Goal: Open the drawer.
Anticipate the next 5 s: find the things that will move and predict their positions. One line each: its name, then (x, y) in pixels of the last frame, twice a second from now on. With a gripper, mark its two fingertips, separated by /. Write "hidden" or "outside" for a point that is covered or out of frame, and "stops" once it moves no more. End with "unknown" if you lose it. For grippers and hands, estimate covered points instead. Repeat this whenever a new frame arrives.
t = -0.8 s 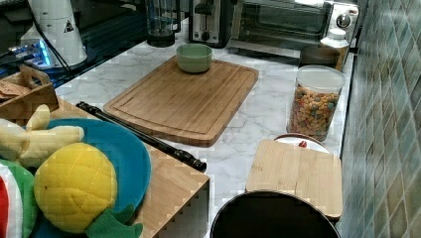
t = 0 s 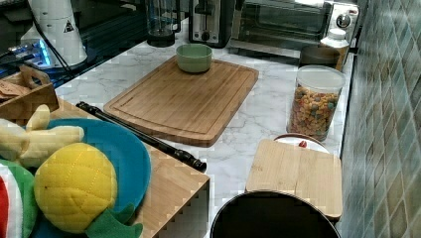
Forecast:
wooden drawer with black handle: (92, 175) (92, 175) (92, 175) (92, 175) (92, 175) (92, 175) (92, 175) (92, 175) (93, 174) (107, 164) (131, 147)
black robot gripper: outside outside (195, 59)/(197, 54) (171, 80)/(189, 74) (148, 101)/(180, 93) (136, 117)/(175, 110) (133, 130)/(171, 124) (130, 141)/(167, 137) (125, 145)/(164, 145) (138, 136)/(174, 137) (162, 117)/(192, 117)

